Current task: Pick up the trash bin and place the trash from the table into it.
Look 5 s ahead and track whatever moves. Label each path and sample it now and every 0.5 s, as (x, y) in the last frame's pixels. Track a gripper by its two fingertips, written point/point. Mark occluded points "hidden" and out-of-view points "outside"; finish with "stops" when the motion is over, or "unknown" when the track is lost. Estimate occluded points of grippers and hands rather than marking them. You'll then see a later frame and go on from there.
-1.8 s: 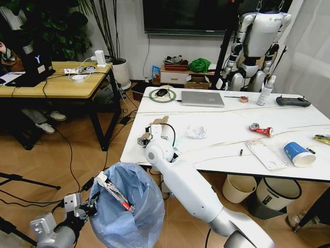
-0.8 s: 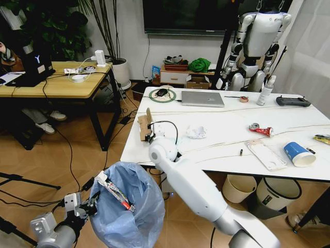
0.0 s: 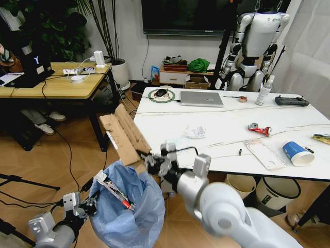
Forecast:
brown cardboard piece: (126, 138) (116, 160) (110, 174) (113, 182) (118, 186) (120, 190) (120, 189) (120, 189) stops
light blue face mask: (177, 144) (178, 144) (178, 144) (178, 144) (178, 144) (178, 144) (178, 144) (178, 143) (177, 142) (173, 132) (127, 149)
robot's right gripper: (140, 151)/(140, 151) (133, 179)/(133, 179) (127, 181)/(125, 182) (136, 173)/(121, 179) (172, 146)/(152, 147) (195, 142)/(177, 140) (188, 144)/(175, 141) (179, 143)/(175, 142) (178, 143)/(178, 143) (176, 131)/(176, 131) (135, 150)/(135, 150)

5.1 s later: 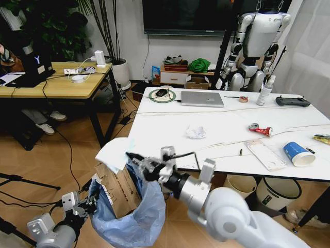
light blue face mask: (115, 154) (121, 182) (122, 200) (119, 204) stops
crumpled white paper: (196, 132) (196, 132) (196, 132) (196, 132) (196, 133) (196, 133) (196, 134) (197, 134) (181, 130) (156, 124) (123, 159)
robot's right gripper: (130, 154)/(130, 154) (120, 174)/(119, 175) (144, 150)/(132, 153) (205, 121)/(188, 124) (203, 118)/(189, 126) (204, 124)/(192, 134) (201, 127)/(189, 136) (198, 131)/(192, 135) (197, 133)/(197, 133) (160, 119)/(160, 119) (107, 176)/(107, 176)

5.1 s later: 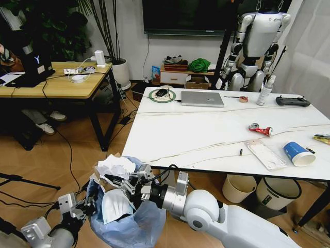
trash bin with blue liner: (126, 203) (126, 203) (127, 204) (129, 206) (131, 208) (133, 210) (133, 210) (134, 210) (135, 211) (137, 212) (139, 212)
brown cardboard piece: (117, 185) (118, 185) (117, 187) (120, 190) (122, 192) (124, 194) (124, 195) (125, 195) (126, 195) (128, 196) (130, 197)
light blue face mask: (118, 206) (118, 206) (119, 206) (122, 208) (124, 210) (125, 212) (126, 212) (127, 212) (128, 213) (130, 215) (131, 216)
crumpled white paper: (115, 167) (119, 173) (118, 177) (121, 179) (123, 181) (125, 184) (126, 184) (127, 184) (128, 184) (130, 186) (131, 187)
blue paper cup: (299, 154) (299, 154) (299, 154) (299, 154) (299, 154) (299, 154) (297, 155) (285, 155) (275, 155) (263, 155) (251, 155)
small black battery: (241, 152) (241, 152) (241, 152) (241, 152) (241, 152) (241, 152) (239, 153) (227, 153) (218, 153) (207, 153) (196, 153)
red and white toothpaste box: (111, 190) (111, 190) (112, 192) (114, 195) (115, 196) hidden hidden hidden hidden hidden hidden
robot's left gripper: (96, 191)/(96, 191) (96, 191)/(96, 191) (95, 193)/(96, 193) (99, 196)/(100, 196) (100, 197)/(100, 197) (103, 199)/(103, 199) (103, 200)/(103, 200) (103, 200)/(103, 200) (105, 200)/(105, 200) (107, 201)/(107, 201) (108, 203)/(109, 203)
robot's right gripper: (108, 176)/(108, 176) (117, 176)/(112, 182) (130, 161)/(115, 178) (210, 115)/(191, 121) (258, 139)/(237, 140) (260, 155)/(240, 153) (262, 157)/(241, 155) (260, 159)/(240, 156) (259, 159)/(239, 156) stops

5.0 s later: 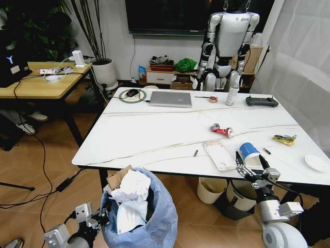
trash bin with blue liner: (139, 212) (138, 213) (136, 212) (134, 211) (134, 211) (132, 211) (132, 211) (132, 211) (132, 212) (135, 213) (138, 214)
brown cardboard piece: (130, 197) (129, 197) (127, 196) (125, 195) (124, 195) (123, 195) (122, 195) (123, 196) (124, 196) (126, 197) (130, 198)
light blue face mask: (131, 216) (131, 216) (129, 215) (127, 214) (126, 214) (125, 214) (125, 214) (125, 215) (126, 216) (128, 218) (131, 219)
crumpled white paper: (131, 187) (131, 187) (128, 186) (126, 185) (125, 185) (124, 186) (123, 186) (124, 186) (125, 187) (128, 188) (131, 189)
blue paper cup: (251, 155) (244, 154) (243, 154) (243, 153) (243, 153) (244, 153) (243, 153) (235, 142) (225, 128) (209, 133) (189, 150)
small black battery: (196, 153) (188, 153) stops
robot's left gripper: (108, 203)/(109, 203) (108, 204)/(108, 204) (105, 202)/(105, 202) (103, 202)/(103, 202) (103, 202)/(103, 202) (101, 203)/(101, 203) (101, 204)/(101, 203) (102, 205)/(102, 205) (101, 204)/(101, 204) (104, 204)/(104, 204) (105, 204)/(105, 204)
robot's right gripper: (258, 156)/(239, 154) (258, 155)/(238, 153) (250, 153)/(231, 148) (250, 155)/(232, 150) (253, 156)/(234, 151) (246, 158)/(230, 154) (241, 155)/(234, 154) (238, 154)/(238, 154) (230, 135)/(230, 135) (192, 147)/(192, 147) (178, 176)/(178, 176)

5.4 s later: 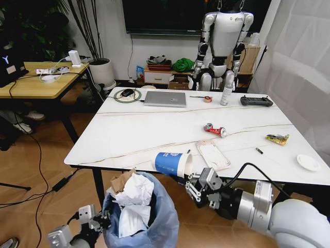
trash bin with blue liner: (141, 215) (147, 221) (145, 219) (145, 216) (144, 214) (144, 212) (144, 212) (143, 213) (142, 211) (140, 210) (138, 209)
brown cardboard piece: (133, 199) (142, 204) (141, 200) (140, 198) (139, 196) (137, 194) (137, 194) (135, 195) (133, 194) (130, 193) (128, 192)
light blue face mask: (134, 221) (139, 226) (138, 221) (138, 220) (138, 220) (138, 219) (137, 219) (137, 221) (135, 219) (134, 218) (132, 217)
crumpled white paper: (135, 191) (147, 197) (144, 197) (144, 198) (144, 198) (144, 199) (143, 200) (143, 201) (141, 200) (139, 199) (138, 198)
blue paper cup: (173, 164) (163, 172) (157, 182) (152, 189) (148, 195) (143, 202) (142, 204) (142, 209) (140, 207) (137, 207) (136, 205)
robot's left gripper: (112, 205)/(112, 205) (121, 202)/(121, 202) (121, 196)/(122, 196) (120, 194)/(120, 194) (118, 193)/(118, 193) (118, 195)/(118, 195) (117, 195)/(117, 195) (116, 197)/(116, 197) (114, 196)/(114, 196) (111, 196)/(111, 196) (109, 195)/(110, 195)
robot's right gripper: (172, 177)/(172, 177) (165, 185)/(165, 185) (156, 194)/(155, 194) (138, 199)/(138, 199) (140, 209)/(140, 209) (144, 209)/(142, 212) (154, 196)/(143, 212) (175, 176)/(160, 198) (199, 137)/(181, 147) (205, 139)/(187, 145) (202, 147)/(185, 152)

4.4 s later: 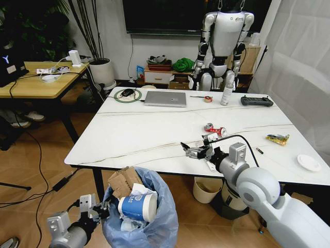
small black battery: (188, 153) (188, 153) (188, 153) (188, 153) (188, 153) (187, 153) (171, 154) (155, 155) (147, 158) (146, 163) (145, 167)
robot's right gripper: (200, 137)/(182, 143) (205, 144)/(188, 149) (198, 149)/(181, 154) (195, 150)/(179, 155) (192, 151)/(178, 155) (189, 154)/(185, 156) (188, 153)/(188, 153) (161, 146)/(161, 146) (146, 173)/(146, 173) (149, 173)/(149, 173) (149, 172)/(149, 172)

